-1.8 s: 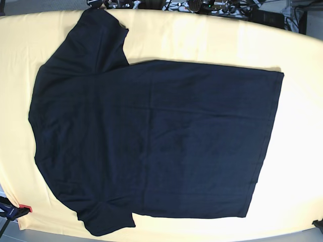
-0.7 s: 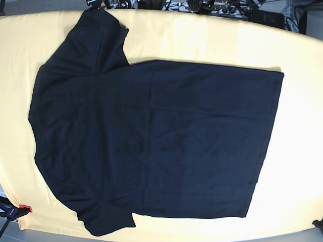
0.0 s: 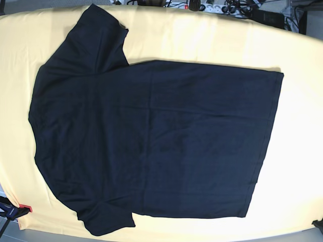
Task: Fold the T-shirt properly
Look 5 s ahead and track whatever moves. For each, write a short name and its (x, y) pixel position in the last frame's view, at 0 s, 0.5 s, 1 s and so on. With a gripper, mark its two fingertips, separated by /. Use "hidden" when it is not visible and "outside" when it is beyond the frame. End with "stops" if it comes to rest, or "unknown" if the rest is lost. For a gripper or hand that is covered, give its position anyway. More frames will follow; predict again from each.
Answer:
robot's left gripper: outside outside outside (247, 28)/(247, 28) (258, 63)/(258, 63) (276, 84)/(274, 70) (276, 77)/(276, 64) (269, 82)/(269, 69) (262, 86)/(261, 73) (259, 92)/(259, 91) (253, 93)/(253, 92)
robot's right gripper: outside outside outside (50, 23)/(49, 24) (68, 58)/(68, 59) (71, 57)/(70, 57) (70, 56)/(70, 57) (70, 56)/(70, 57) (71, 54)/(70, 55) (69, 54)/(68, 55) (67, 60)/(53, 71)

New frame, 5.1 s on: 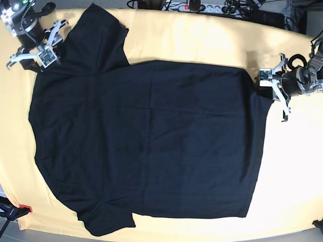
dark navy T-shirt: (145, 132) (145, 132) (145, 132) (145, 132) (145, 132) (143, 130) (142, 124) (138, 112) (133, 100) (132, 97) (129, 104)
robot's left gripper: (253, 93)/(253, 92) (253, 93)/(253, 92) (253, 93)/(253, 92) (253, 93)/(253, 92) (253, 95)/(253, 94) (254, 95)/(254, 94) (251, 83)/(251, 81) (253, 74)/(254, 73) (250, 56)/(250, 55) (251, 51)/(252, 49) (260, 71)/(261, 70)
robot's right gripper: (62, 63)/(48, 74) (60, 65)/(47, 75) (58, 66)/(45, 75) (60, 65)/(48, 74) (62, 78)/(50, 86) (59, 74)/(57, 76) (44, 68)/(42, 70) (37, 51)/(36, 52) (23, 38)/(22, 40) (25, 34)/(23, 35) (25, 49)/(24, 51)

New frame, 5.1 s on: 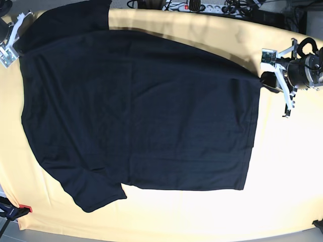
dark navy T-shirt: (129, 105) (128, 114) (128, 123) (128, 126) (128, 127) (128, 127) (128, 127) (128, 128) (129, 130) stops
robot's left gripper: (257, 79)/(257, 78) (254, 106)/(254, 105) (252, 112)/(252, 110) (252, 126)/(252, 125) (258, 137)/(252, 121) (255, 133)/(246, 109) stops
robot's right gripper: (25, 55)/(24, 56) (19, 81)/(18, 83) (34, 93)/(33, 94) (28, 107)/(27, 108) (27, 113)/(13, 120) (60, 95)/(44, 110) (94, 41)/(79, 57) (99, 41)/(84, 57) (82, 56)/(64, 68) (72, 58)/(70, 59) (72, 89)/(70, 90)

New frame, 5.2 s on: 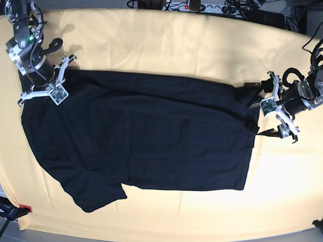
robot's left gripper: (254, 132)/(245, 108) (254, 132)/(245, 108) (258, 139)/(247, 115) (251, 117)/(248, 98) (247, 116)/(245, 99) (239, 94)/(239, 78) (240, 96)/(239, 77) (249, 95)/(249, 75) (254, 97)/(254, 78) (256, 96)/(256, 78) (249, 105)/(247, 87)
robot's right gripper: (69, 101)/(68, 103) (68, 130)/(66, 131) (67, 146)/(56, 151) (68, 150)/(51, 164) (58, 132)/(43, 141) (75, 96)/(67, 109) (53, 71)/(42, 87) (50, 65)/(39, 79) (49, 66)/(38, 80) stops

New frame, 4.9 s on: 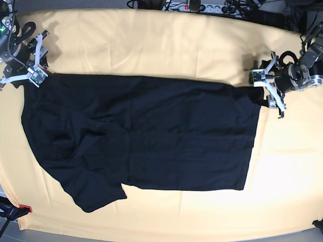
dark navy T-shirt: (131, 134) (131, 134) (131, 134) (131, 134) (131, 134) (131, 134) (131, 134) (131, 134) (131, 133) (131, 128) (131, 118)
robot's left gripper: (249, 102)/(247, 83) (247, 102)/(246, 83) (249, 102)/(248, 84) (241, 108)/(241, 90) (241, 98)/(241, 96) (242, 99)/(242, 97) (242, 99)/(242, 98) (247, 101)/(248, 100) (247, 101)/(247, 100) (248, 87)/(249, 86) (249, 78)/(249, 76)
robot's right gripper: (48, 68)/(37, 82) (48, 69)/(36, 82) (47, 70)/(35, 83) (47, 70)/(35, 83) (51, 66)/(40, 80) (43, 68)/(32, 81) (43, 70)/(33, 81) (34, 74)/(23, 84) (25, 76)/(23, 77) (14, 75)/(13, 76) (19, 62)/(18, 63)

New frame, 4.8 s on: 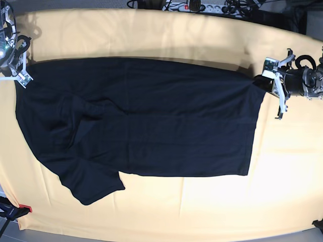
dark navy T-shirt: (131, 122) (132, 112) (129, 99) (129, 85) (129, 82) (129, 81) (129, 83) (128, 80) stops
robot's left gripper: (250, 81)/(250, 80) (250, 61)/(250, 60) (250, 55)/(250, 53) (252, 36)/(253, 34) (255, 39)/(258, 31) (254, 40)/(259, 20) (255, 40)/(260, 21) (261, 108)/(254, 88) (284, 148)/(266, 141) (265, 143)/(252, 144) (239, 142)/(225, 141)
robot's right gripper: (18, 65)/(16, 67) (18, 61)/(17, 63) (16, 36)/(15, 37) (13, 24)/(11, 26) (16, 21)/(3, 32) (17, 25)/(3, 38) (1, 41)/outside (2, 75)/outside stops

